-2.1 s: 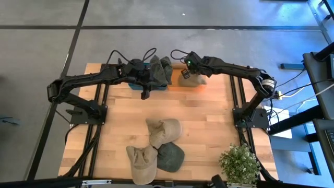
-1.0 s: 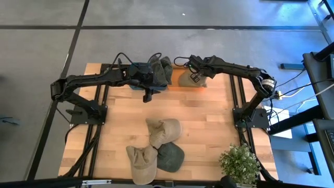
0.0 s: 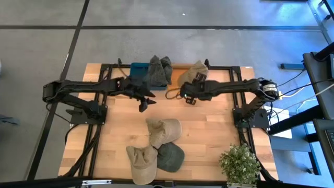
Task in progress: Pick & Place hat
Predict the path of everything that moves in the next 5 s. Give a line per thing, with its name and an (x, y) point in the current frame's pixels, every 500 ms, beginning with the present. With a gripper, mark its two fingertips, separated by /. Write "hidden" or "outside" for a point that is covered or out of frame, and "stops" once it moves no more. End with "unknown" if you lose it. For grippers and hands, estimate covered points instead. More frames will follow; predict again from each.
tan baseball cap: (164, 132) (164, 132) (164, 132) (165, 131) (168, 131) (169, 127) (170, 123) (171, 119) (171, 116) (172, 110) (172, 109)
robot's left gripper: (156, 97)/(156, 103) (152, 115)/(151, 121) (150, 118)/(152, 122) (150, 120)/(152, 125) (155, 120)/(155, 120) (167, 108)/(167, 109) (168, 110)/(168, 110) (168, 110)/(168, 110) (170, 107)/(170, 107) (170, 106)/(170, 107) (167, 100)/(166, 105)
robot's right gripper: (191, 88)/(193, 83) (181, 106)/(181, 100) (179, 105)/(179, 99) (180, 103)/(180, 98) (180, 103)/(180, 97) (181, 99)/(181, 93) (178, 95)/(179, 90) (179, 114)/(178, 109) (178, 117)/(178, 115) (179, 115)/(179, 115) (181, 115)/(181, 115)

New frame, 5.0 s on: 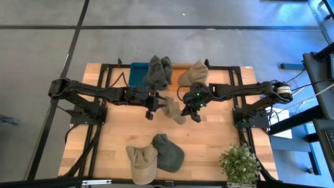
tan baseball cap: (172, 109) (175, 94) (176, 88) (175, 93) (175, 94) (174, 95) (176, 95) (177, 96) (177, 97) (176, 103) (174, 108)
robot's left gripper: (167, 100)/(166, 105) (162, 96)/(161, 102) (165, 98)/(164, 103) (165, 101)/(163, 107) (163, 101)/(162, 106) (162, 104)/(162, 105) (163, 104)/(163, 105) (164, 105)/(164, 105) (163, 106)/(163, 106) (161, 111)/(161, 111) (159, 116)/(159, 116)
robot's right gripper: (181, 115)/(181, 115) (187, 102)/(187, 102) (184, 101)/(184, 101) (182, 104)/(182, 104) (181, 105)/(181, 104) (180, 105)/(180, 105) (185, 108)/(184, 104) (198, 95)/(199, 85) (200, 90)/(202, 79) (194, 97)/(191, 86) (187, 106)/(183, 96)

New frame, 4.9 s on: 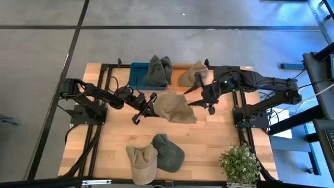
tan baseball cap: (174, 108) (174, 108) (174, 107) (174, 109) (174, 109) (174, 109) (174, 109) (175, 107) (182, 97) (188, 87) (191, 80)
robot's left gripper: (159, 116)/(159, 116) (159, 115)/(159, 116) (160, 115)/(159, 116) (160, 115)/(159, 116) (160, 115)/(159, 116) (160, 115)/(159, 116) (160, 115)/(159, 116) (160, 115)/(159, 116) (159, 111)/(155, 116) (156, 99)/(154, 104) (156, 97)/(154, 101)
robot's right gripper: (188, 105)/(184, 95) (187, 107)/(184, 100) (185, 103)/(184, 95) (185, 101)/(185, 93) (185, 105)/(184, 98) (185, 107)/(184, 100) (184, 108)/(183, 103) (183, 106)/(183, 105) (187, 101)/(187, 100) (192, 86)/(192, 85) (192, 68)/(192, 67)

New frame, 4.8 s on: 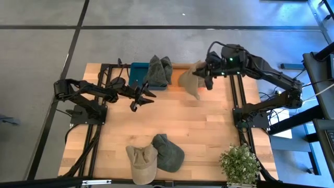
tan baseball cap: (192, 81) (189, 79) (186, 77) stops
robot's left gripper: (156, 97)/(154, 101) (156, 97)/(154, 102) (156, 97)/(154, 102) (156, 97)/(154, 102) (156, 97)/(154, 102) (156, 98)/(154, 102) (157, 108)/(155, 112) (152, 123)/(151, 128) (142, 141)/(142, 146) (137, 147)/(137, 151) (138, 143)/(138, 145)
robot's right gripper: (193, 73)/(193, 72) (189, 65)/(190, 64) (187, 67)/(187, 66) (190, 67)/(190, 66) (193, 69)/(195, 65) (188, 68)/(190, 62) (177, 100)/(176, 93) (177, 97)/(177, 91) (178, 92)/(178, 86) stops

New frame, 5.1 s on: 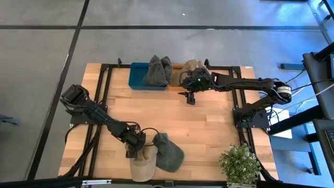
tan baseball cap: (142, 161) (145, 153) (154, 134) (161, 123) (164, 120) (165, 119) (165, 118) (170, 105) (174, 93) (183, 72) (186, 66)
dark green baseball cap: (168, 153) (169, 151) (174, 143) (177, 139) stops
robot's left gripper: (138, 143)/(138, 144) (145, 134)/(145, 134) (157, 113)/(157, 113) (164, 107)/(164, 107) (166, 107)/(166, 107) (168, 108)/(168, 108) (168, 108)/(168, 109) (166, 105)/(166, 109) (157, 99)/(158, 103) stops
robot's right gripper: (178, 93)/(179, 86) (178, 93)/(178, 86) (175, 95)/(175, 88) (173, 111)/(170, 103) (170, 115)/(166, 107) (169, 113)/(166, 107) (168, 111)/(168, 110) (169, 110)/(168, 109) (176, 86)/(176, 85) (185, 61)/(186, 60) (189, 52)/(190, 51)

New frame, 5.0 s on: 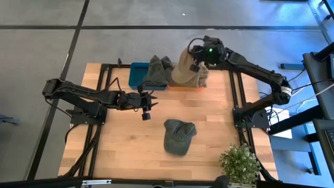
robot's right gripper: (189, 52)/(190, 51) (188, 53)/(189, 52) (191, 58)/(191, 58) (188, 62)/(188, 61) (184, 63)/(184, 62) (183, 67)/(184, 66) (189, 67)/(190, 66) (189, 69)/(190, 65) (193, 71)/(195, 64) (191, 84)/(193, 78) (197, 76)/(199, 70)

